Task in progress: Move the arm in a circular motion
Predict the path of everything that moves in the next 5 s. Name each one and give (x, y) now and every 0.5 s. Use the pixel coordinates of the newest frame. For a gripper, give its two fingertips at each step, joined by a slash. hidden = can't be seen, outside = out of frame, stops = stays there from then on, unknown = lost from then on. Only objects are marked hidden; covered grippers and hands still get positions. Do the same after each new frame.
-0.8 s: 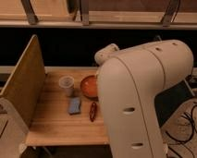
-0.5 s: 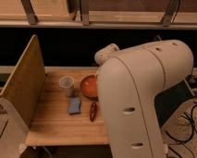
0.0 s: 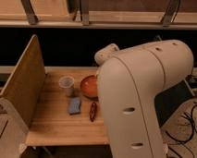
robot's right gripper: (97, 78)/(115, 82) (97, 78)/(115, 82) (97, 78)/(115, 82) (95, 77)/(113, 80) (80, 76)/(98, 77) (73, 86)/(92, 82) (86, 87)/(106, 83) (94, 78)/(113, 76) (72, 83)/(90, 77) (78, 86)/(98, 79) (96, 84)/(117, 82)

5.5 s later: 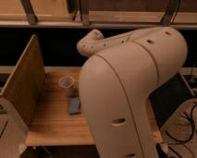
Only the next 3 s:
robot's right gripper: (94, 76)/(114, 75) (79, 80)/(98, 75) (81, 87)/(102, 83) (99, 80)/(119, 79) (87, 78)/(106, 75) (74, 84)/(94, 78) (81, 85)/(103, 80)

